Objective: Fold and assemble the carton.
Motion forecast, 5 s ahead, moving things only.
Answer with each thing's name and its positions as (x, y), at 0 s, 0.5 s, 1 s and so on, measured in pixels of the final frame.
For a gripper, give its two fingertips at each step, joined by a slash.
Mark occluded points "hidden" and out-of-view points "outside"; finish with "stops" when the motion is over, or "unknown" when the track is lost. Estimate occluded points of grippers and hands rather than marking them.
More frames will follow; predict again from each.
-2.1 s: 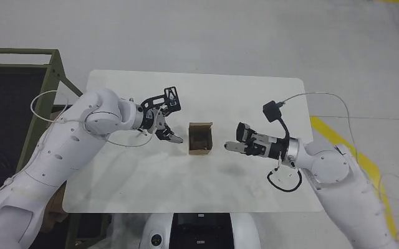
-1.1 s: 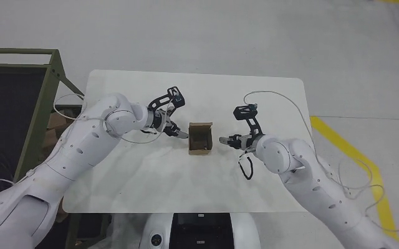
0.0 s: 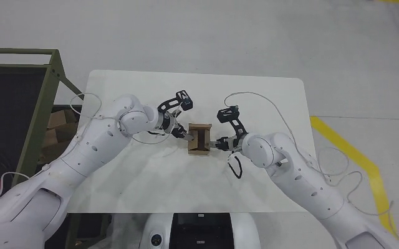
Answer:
robot's left gripper: (177, 115)/(193, 140) (178, 116)/(193, 141) (179, 117)/(195, 142) (181, 117)/(196, 143) (181, 118)/(197, 144) (182, 117)/(198, 143) (176, 109)/(190, 137) (167, 100)/(189, 121) (179, 102)/(198, 126) (181, 104)/(199, 129) (182, 105)/(200, 129)
robot's right gripper: (207, 145)/(237, 136) (202, 146)/(231, 136) (201, 145)/(231, 135) (200, 145)/(231, 136) (200, 145)/(230, 137) (200, 145)/(231, 136) (199, 143)/(230, 134) (200, 144)/(231, 135) (200, 146)/(231, 138) (199, 142)/(229, 136) (190, 143)/(221, 134)

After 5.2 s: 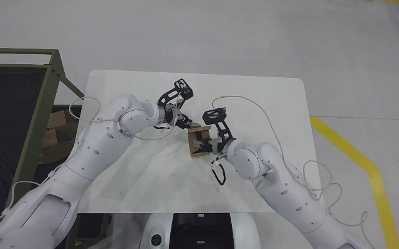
robot's left gripper: (182, 105)/(200, 129) (182, 104)/(200, 128) (181, 104)/(200, 128) (181, 103)/(200, 127) (181, 104)/(199, 127) (179, 108)/(197, 133) (180, 112)/(197, 137) (176, 109)/(192, 134) (170, 119)/(180, 151) (176, 116)/(190, 145) (174, 110)/(190, 137)
robot's right gripper: (191, 143)/(217, 135) (194, 142)/(208, 138) (192, 141)/(205, 136) (188, 143)/(202, 138) stops

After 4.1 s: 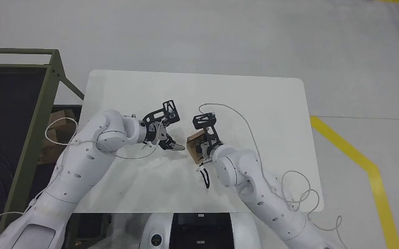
small brown cardboard carton: (199, 146) (200, 143) (201, 141) (202, 138) (203, 137) (203, 138) (203, 141) stops
robot's left gripper: (173, 119)/(184, 151) (176, 115)/(190, 144) (174, 109)/(191, 136) (174, 102)/(192, 128) (173, 101)/(192, 127) (173, 99)/(194, 123) (177, 104)/(197, 130) (178, 103)/(198, 129) stops
robot's right gripper: (196, 141)/(203, 139) (196, 143)/(203, 140) (193, 142)/(202, 140) (196, 139)/(203, 138) (196, 139)/(203, 137) (196, 138)/(203, 137) (198, 138)/(204, 137) (200, 143)/(210, 141) (207, 152)/(216, 151) (207, 149)/(214, 148) (206, 147)/(215, 146)

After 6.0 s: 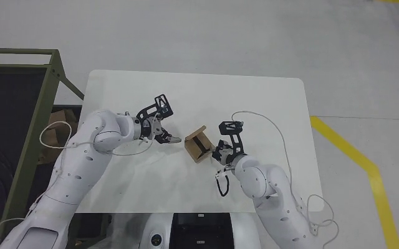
robot's left gripper: (167, 113)/(180, 143) (172, 117)/(187, 147) (173, 105)/(192, 131) (178, 108)/(195, 136) (179, 111)/(196, 137) (179, 110)/(197, 136) (172, 107)/(190, 134) (172, 102)/(193, 127) (175, 106)/(193, 134) (172, 105)/(190, 132) (171, 112)/(187, 139)
robot's right gripper: (209, 146)/(217, 146) (207, 148)/(215, 147) (203, 147)/(212, 145) (205, 141)/(212, 141) (203, 141)/(211, 140) (204, 140)/(211, 140) stops

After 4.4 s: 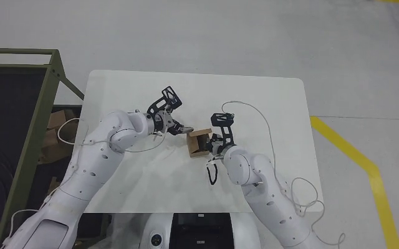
robot's left gripper: (174, 105)/(193, 132) (169, 113)/(184, 140) (177, 113)/(196, 138) (178, 114)/(198, 139) (179, 114)/(198, 139) (179, 113)/(198, 139) (167, 109)/(186, 134) (168, 102)/(191, 120) (171, 101)/(194, 120) stops
robot's right gripper: (206, 139)/(210, 139) (206, 139)/(210, 139) (205, 139)/(210, 138) (203, 138)/(209, 138) (203, 139)/(209, 138) (202, 139)/(209, 139) (205, 137)/(209, 137) (206, 137)/(210, 137) (201, 134)/(217, 134) (193, 136)/(202, 135) (195, 135)/(202, 134)

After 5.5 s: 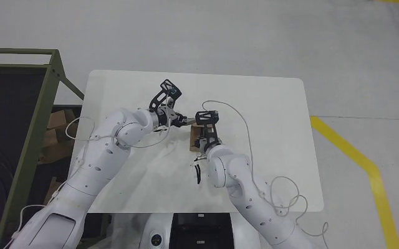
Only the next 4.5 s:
small brown cardboard carton: (201, 138) (203, 140) (206, 143) (210, 146) (210, 146) (208, 143) (207, 142) stops
robot's left gripper: (174, 101)/(197, 122) (177, 104)/(198, 128) (181, 107)/(199, 135) (185, 109)/(202, 139) stops
robot's right gripper: (197, 135)/(204, 134) (201, 135)/(207, 135) (203, 136)/(210, 135) (211, 139)/(219, 140) (223, 150)/(229, 151) (215, 149)/(221, 150) (219, 145)/(225, 147) (211, 143)/(222, 145) (206, 146)/(216, 147) (204, 145)/(213, 146)

